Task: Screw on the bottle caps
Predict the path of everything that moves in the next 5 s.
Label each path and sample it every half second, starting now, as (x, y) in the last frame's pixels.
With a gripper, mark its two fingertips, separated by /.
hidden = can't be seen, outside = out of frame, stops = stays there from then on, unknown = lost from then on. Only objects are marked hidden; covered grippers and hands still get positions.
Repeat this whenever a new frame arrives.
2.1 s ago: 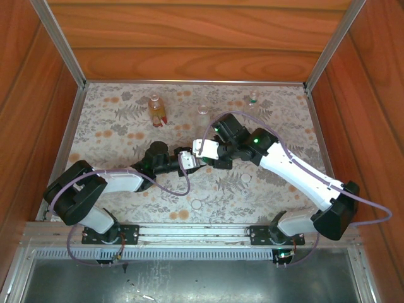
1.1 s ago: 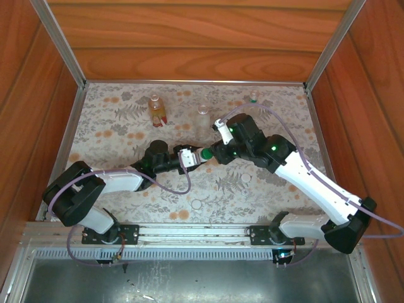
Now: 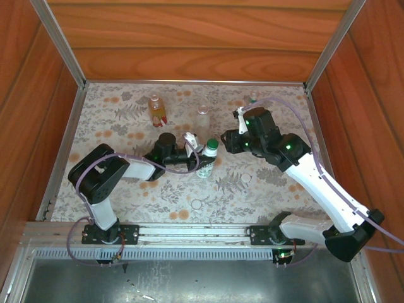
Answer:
green bottle cap: (212, 144) (213, 146) (213, 151) (213, 156) (213, 159) (213, 160) (212, 159) (212, 156) (212, 150) stops
robot's left gripper: (212, 150)/(215, 160) (213, 151)/(217, 161) (214, 150)/(217, 160) (214, 156)/(215, 168) (214, 161)/(214, 172) (214, 161)/(214, 173) (214, 161)/(214, 173) (212, 156)/(214, 168) (212, 152)/(215, 163) (214, 152)/(214, 163) (216, 155)/(215, 166)
robot's right gripper: (221, 138)/(234, 136) (216, 140)/(225, 140) (214, 144)/(220, 144) (214, 155)/(223, 147) (216, 163)/(216, 149) (213, 165)/(212, 155) (213, 165)/(212, 155) (211, 159)/(215, 151) (210, 153)/(221, 148) (209, 156)/(218, 143) (205, 154)/(209, 146)

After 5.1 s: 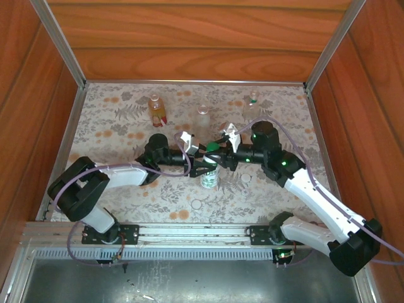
white plastic bottle: (210, 168) (206, 164) (205, 164) (206, 166) (207, 162) (209, 158) (208, 157) (203, 159) (200, 170) (200, 165) (201, 156)
green bottle cap: (212, 147) (212, 144) (213, 144) (213, 147) (215, 144) (217, 140) (216, 140) (211, 144) (208, 152) (208, 148) (209, 141)
robot's left gripper: (216, 154)/(215, 168) (216, 151)/(218, 169) (217, 155)/(217, 167) (217, 159)/(216, 172) (217, 159)/(216, 173) (214, 150)/(217, 163) (219, 141)/(226, 152) (210, 146)/(215, 157) (212, 163)/(210, 175) (209, 148)/(212, 160) (207, 144)/(212, 156)
robot's right gripper: (206, 155)/(210, 147) (205, 149)/(209, 142) (206, 152)/(212, 139) (206, 150)/(209, 139) (206, 149)/(207, 142) (205, 142)/(208, 136) (215, 133)/(223, 132) (215, 137)/(228, 131) (211, 156)/(215, 142) (214, 135)/(224, 132) (209, 134)/(222, 136)

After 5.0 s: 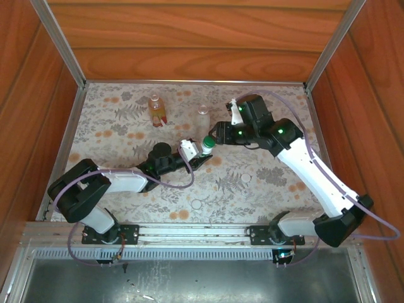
white plastic bottle: (201, 156) (201, 156) (201, 156) (200, 160) (197, 165) (197, 165) (198, 160) (199, 156) (199, 153) (196, 155) (196, 163)
green bottle cap: (209, 141) (209, 142) (209, 142) (207, 145) (204, 147) (204, 145) (205, 140) (207, 136) (208, 136) (202, 136) (204, 142)
robot's left gripper: (207, 144)/(212, 156) (206, 144)/(212, 156) (206, 144)/(212, 156) (207, 152)/(210, 163) (206, 155)/(207, 167) (207, 160)/(206, 172) (207, 157)/(207, 169) (207, 142)/(212, 152) (206, 140)/(213, 150) (206, 147)/(208, 158) (210, 155)/(207, 167)
robot's right gripper: (210, 135)/(222, 136) (205, 138)/(215, 140) (204, 141)/(213, 141) (200, 145)/(205, 141) (197, 152)/(201, 141) (200, 154)/(203, 143) (199, 151)/(201, 145) (201, 138)/(208, 134) (204, 135)/(213, 133) (209, 144)/(220, 136) (198, 154)/(201, 146)

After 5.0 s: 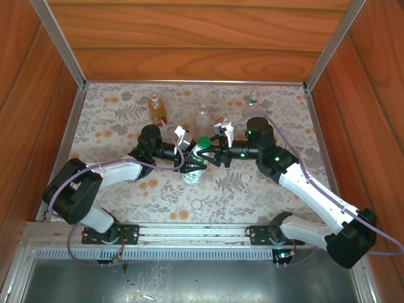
white plastic bottle: (196, 163) (196, 163) (200, 155) (205, 146) (203, 148) (203, 148) (206, 146) (208, 143) (203, 146) (202, 154) (208, 154)
green bottle cap: (204, 142) (204, 141) (210, 134) (216, 127) (215, 130) (215, 131) (218, 131) (222, 130) (215, 132) (212, 136) (219, 136)
robot's left gripper: (210, 155)/(206, 167) (210, 156)/(206, 167) (210, 148)/(207, 167) (203, 137)/(214, 154) (202, 136)/(209, 148) (206, 147)/(209, 159) (206, 147)/(209, 159) (210, 135)/(217, 144) (201, 137)/(207, 146) (205, 149)/(208, 160) (205, 149)/(209, 163)
robot's right gripper: (197, 154)/(201, 146) (196, 152)/(200, 143) (196, 146)/(200, 140) (206, 131)/(213, 130) (207, 130)/(218, 128) (209, 132)/(216, 125) (208, 133)/(212, 128) (217, 125)/(224, 124) (215, 131)/(228, 128) (207, 142)/(219, 133) (206, 140)/(212, 136)

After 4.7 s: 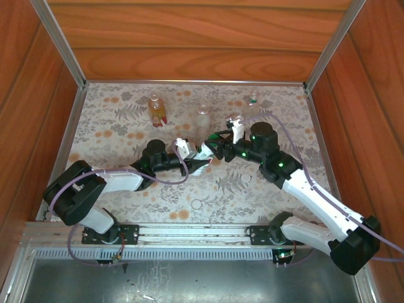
white plastic bottle: (203, 157) (212, 151) (220, 128) (226, 110) (227, 107) (227, 107) hidden hidden (227, 107) stops
green bottle cap: (214, 140) (222, 134) hidden hidden hidden hidden hidden hidden (230, 91) stops
clear plastic bottle: (202, 123) (202, 123) (202, 123) (202, 123) (202, 123) (202, 123) (202, 123) (202, 124) (199, 136) (198, 140) (198, 141)
robot's left gripper: (205, 150)/(209, 161) (201, 142)/(210, 163) (181, 152)/(194, 168) (179, 151)/(193, 167) (182, 144)/(197, 160) (185, 123)/(200, 138) (187, 125)/(200, 140) (186, 125)/(199, 141) (191, 128)/(201, 144) (198, 131)/(204, 143) (199, 132)/(204, 143)
robot's right gripper: (205, 142)/(215, 135) (211, 137)/(218, 133) (219, 111)/(227, 108) (222, 92)/(229, 89) (221, 91)/(235, 86) (212, 101)/(226, 94) (192, 112)/(204, 105) (194, 110)/(200, 107) (191, 126)/(196, 121) (191, 127)/(196, 122) (195, 126)/(205, 118)

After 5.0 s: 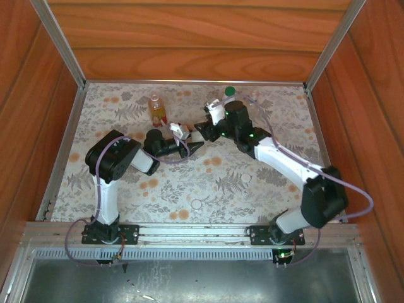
clear plastic bottle: (198, 141) (199, 140) (198, 143) (200, 142) (200, 142) (200, 142) (201, 143) (205, 146) (208, 148) stops
white bottle cap: (246, 178) (246, 178) (246, 178) hidden hidden hidden hidden hidden (209, 134) stops
robot's left gripper: (199, 132)/(204, 143) (199, 134)/(203, 145) (199, 134)/(205, 147) (200, 136)/(205, 147) (200, 136)/(205, 147) (201, 136)/(205, 147) (201, 137)/(205, 148) (208, 140)/(211, 151) stops
robot's right gripper: (195, 126)/(206, 118) (235, 146)/(250, 145) (242, 169)/(256, 172) (240, 173)/(253, 175) (241, 175)/(250, 177) (242, 176)/(250, 177) (236, 157)/(244, 158) (215, 132)/(223, 131) (208, 132)/(217, 130) (206, 133)/(214, 131) (205, 134)/(213, 130)

